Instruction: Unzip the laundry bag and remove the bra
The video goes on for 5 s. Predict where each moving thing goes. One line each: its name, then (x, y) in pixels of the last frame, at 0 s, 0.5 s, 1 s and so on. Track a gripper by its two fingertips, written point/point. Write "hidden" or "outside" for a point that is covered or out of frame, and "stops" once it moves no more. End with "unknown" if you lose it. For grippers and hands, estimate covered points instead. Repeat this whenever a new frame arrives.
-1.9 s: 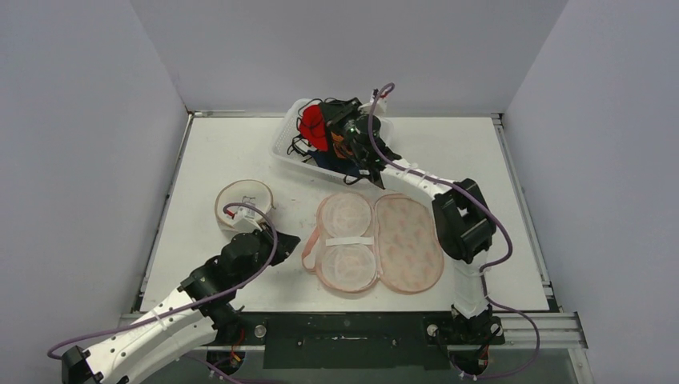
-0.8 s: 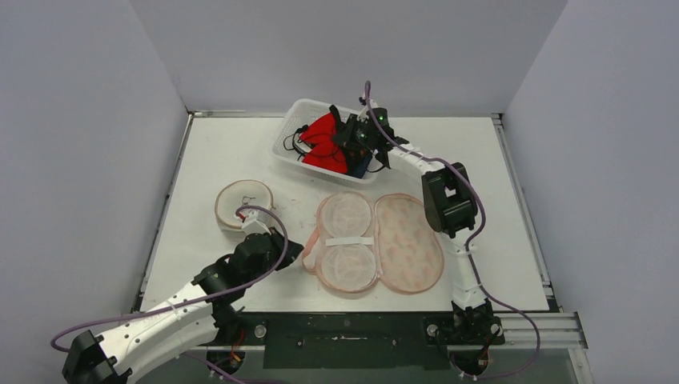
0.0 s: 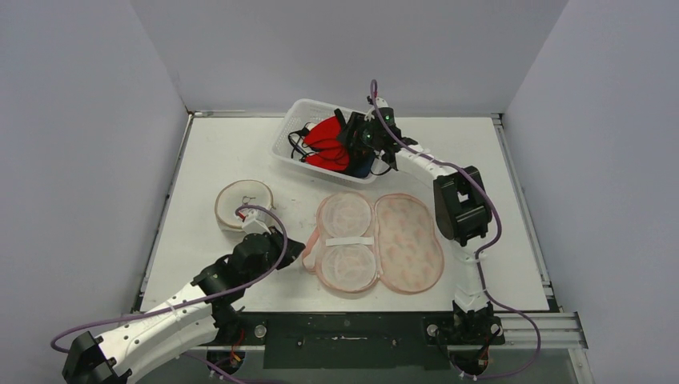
robot's left gripper: (301, 245)/(303, 244) (302, 245)/(304, 244) (306, 250)/(308, 249) (306, 250)/(309, 249) (301, 237)/(317, 233) (304, 238)/(323, 235) (305, 249)/(325, 245) (319, 248)/(333, 247) (328, 250)/(334, 249) (325, 245)/(330, 244) (326, 245)/(331, 245)
robot's right gripper: (337, 138)/(350, 141) (339, 140)/(358, 142) (332, 149)/(340, 149) (335, 154)/(346, 155) (340, 137)/(361, 136) (372, 228)/(392, 225) (371, 259)/(391, 256) (384, 251)/(407, 251) (410, 235)/(436, 247) (430, 227)/(452, 241) (427, 234)/(448, 246)

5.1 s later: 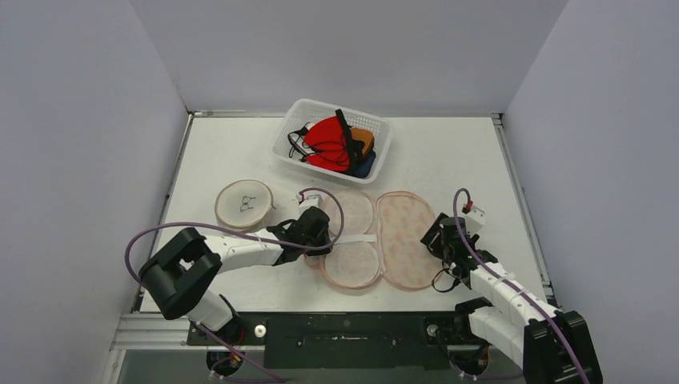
peach patterned laundry bag: (378, 240) (377, 241) (376, 241) (374, 240) (367, 241) (358, 245) (352, 249) stops
robot's left gripper: (325, 246)/(331, 245) (325, 249)/(330, 248) (326, 249)/(332, 248) (329, 252)/(335, 251) (331, 253)/(336, 253) (330, 252)/(336, 251) (319, 250)/(328, 249) (300, 250)/(316, 247) (297, 252)/(313, 248) (298, 252)/(314, 248) (312, 251)/(324, 249)
robot's right gripper: (427, 235)/(446, 247) (430, 242)/(436, 245) (430, 237)/(433, 238) (411, 233)/(413, 233) (391, 229)/(394, 229) (361, 236)/(363, 236) (346, 238)/(348, 238) (333, 245)/(335, 245) (321, 254)/(325, 253) (323, 248)/(341, 244) (362, 255)/(381, 253)

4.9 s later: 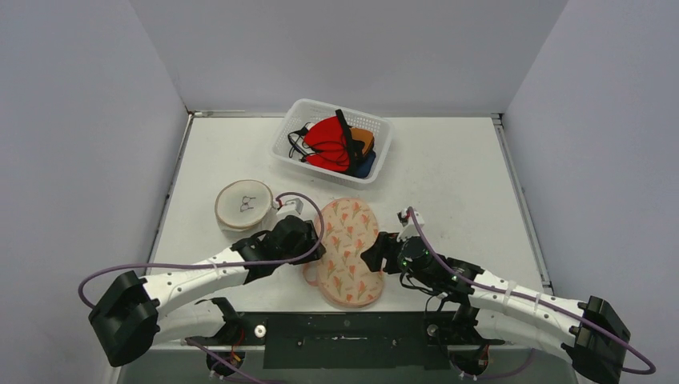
peach patterned laundry bag: (348, 252) (347, 252) (345, 252) (343, 252) (348, 253) (363, 254) stops
robot's left gripper: (311, 252)/(323, 249) (314, 252)/(320, 251) (311, 256)/(312, 256) (310, 258)/(312, 257) (314, 258)/(316, 257) (334, 252)/(336, 252) (328, 245)/(339, 245) (344, 263)/(346, 263) (340, 267)/(342, 267) stops
robot's right gripper: (362, 255)/(381, 253) (364, 254)/(383, 252) (370, 251)/(392, 253) (359, 249)/(376, 251) (369, 251)/(372, 252) (386, 253)/(401, 256) (387, 254)/(408, 257) (380, 245)/(400, 247) (363, 232)/(379, 233) (369, 235)/(388, 237) (378, 247)/(401, 251)

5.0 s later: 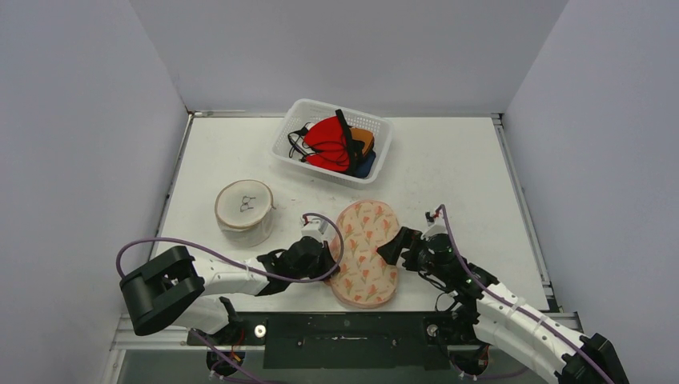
peach patterned laundry bag: (366, 254) (366, 254) (366, 254) (367, 255) (390, 244) (428, 198) (460, 141) (450, 163) (442, 160) stops
robot's left gripper: (338, 268)/(339, 268) (338, 269)/(340, 269) (339, 269)/(341, 269) (340, 269)/(342, 269) (325, 257)/(338, 258) (307, 254)/(320, 252) (304, 256)/(318, 254) (302, 261)/(315, 258) stops
robot's right gripper: (378, 249)/(402, 253) (376, 253)/(395, 260) (378, 256)/(386, 259) (379, 263)/(381, 263) (397, 235)/(399, 236) (437, 189)/(440, 191) (463, 132)/(466, 135) (449, 161)/(451, 164) (438, 172)/(441, 177) (434, 168)/(446, 187) (427, 198)/(430, 201)

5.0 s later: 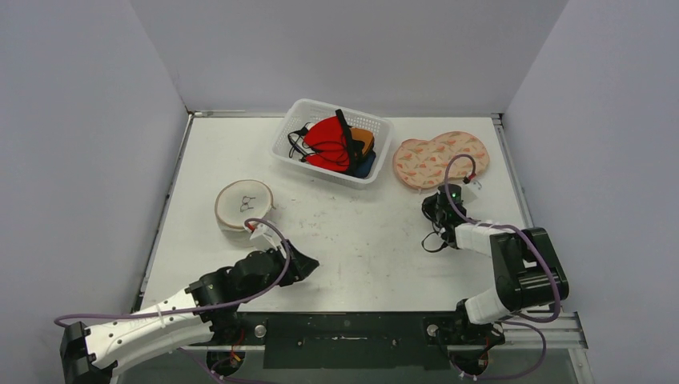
round white mesh laundry bag: (245, 210) (245, 210) (245, 210) (245, 210) (245, 210) (245, 210) (246, 210) (247, 210) (247, 210) (258, 212) (296, 221)
robot's left gripper: (305, 265)/(317, 262) (298, 266)/(311, 263) (293, 259)/(307, 256) (291, 245)/(305, 244) (271, 238)/(289, 237) (250, 224)/(279, 219) (228, 220)/(251, 202) (240, 245)/(249, 225) (245, 235)/(250, 220) (249, 223)/(250, 221) (290, 223)/(291, 222)
robot's right gripper: (427, 199)/(429, 202) (419, 186)/(422, 188) (421, 179)/(435, 189) (454, 153)/(460, 167) (447, 141)/(453, 154) (390, 110)/(410, 118) (355, 208)/(379, 205) (343, 262)/(365, 252) (344, 266)/(367, 255) (351, 256)/(378, 247) (357, 235)/(379, 227)

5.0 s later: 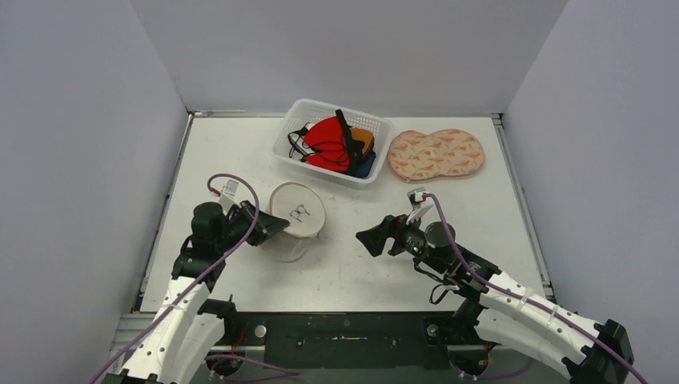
round white mesh laundry bag: (294, 221) (337, 227) (338, 231) (341, 233) (350, 232) (359, 232) (363, 235) (363, 235) (362, 237) (360, 237) (356, 237)
robot's left gripper: (287, 222)/(288, 221) (324, 230)/(324, 230) (324, 239)/(325, 239) (325, 240)/(326, 240) (327, 241)/(328, 241) (325, 247)/(335, 243) (333, 265)/(345, 257) (336, 251)/(345, 244) (343, 251)/(351, 245) (347, 249)/(349, 247) (346, 241)/(347, 240)
robot's right gripper: (357, 234)/(379, 226) (364, 242)/(383, 234) (363, 253)/(382, 252) (363, 236)/(373, 238) (361, 235)/(363, 235) (378, 234)/(379, 235) (378, 243)/(379, 245) (379, 243)/(380, 245) (377, 244)/(378, 246) (377, 246)/(378, 248) (383, 240)/(398, 243)

